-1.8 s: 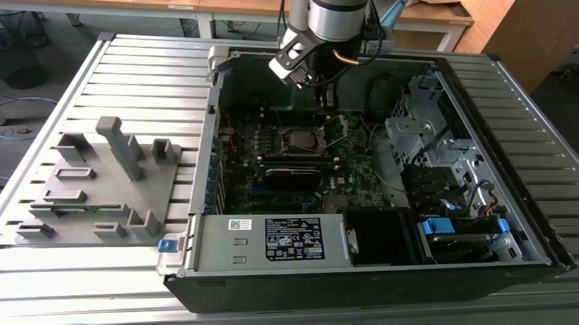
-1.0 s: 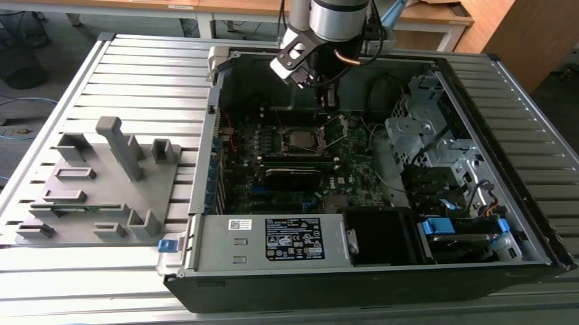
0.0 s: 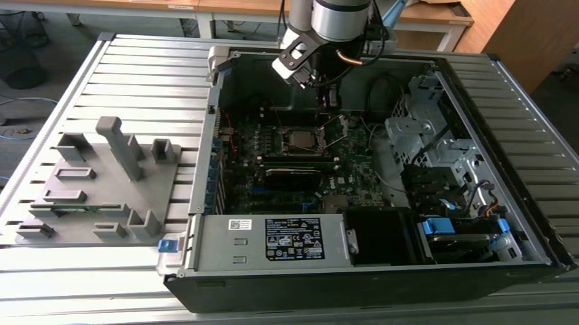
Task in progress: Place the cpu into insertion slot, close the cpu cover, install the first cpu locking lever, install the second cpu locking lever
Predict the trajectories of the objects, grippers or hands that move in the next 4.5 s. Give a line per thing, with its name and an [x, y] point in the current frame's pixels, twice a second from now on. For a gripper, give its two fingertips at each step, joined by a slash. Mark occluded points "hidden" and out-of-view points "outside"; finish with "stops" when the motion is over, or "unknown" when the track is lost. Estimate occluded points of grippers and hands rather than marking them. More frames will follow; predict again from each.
gripper: [324, 121]/[324, 120] [325, 121]/[325, 120] [325, 121]/[325, 120] [327, 121]/[327, 120] [327, 120]/[327, 120] [329, 120]/[329, 120] [331, 120]/[331, 120] [334, 120]/[334, 120] [336, 120]/[336, 120] [339, 120]/[339, 120]

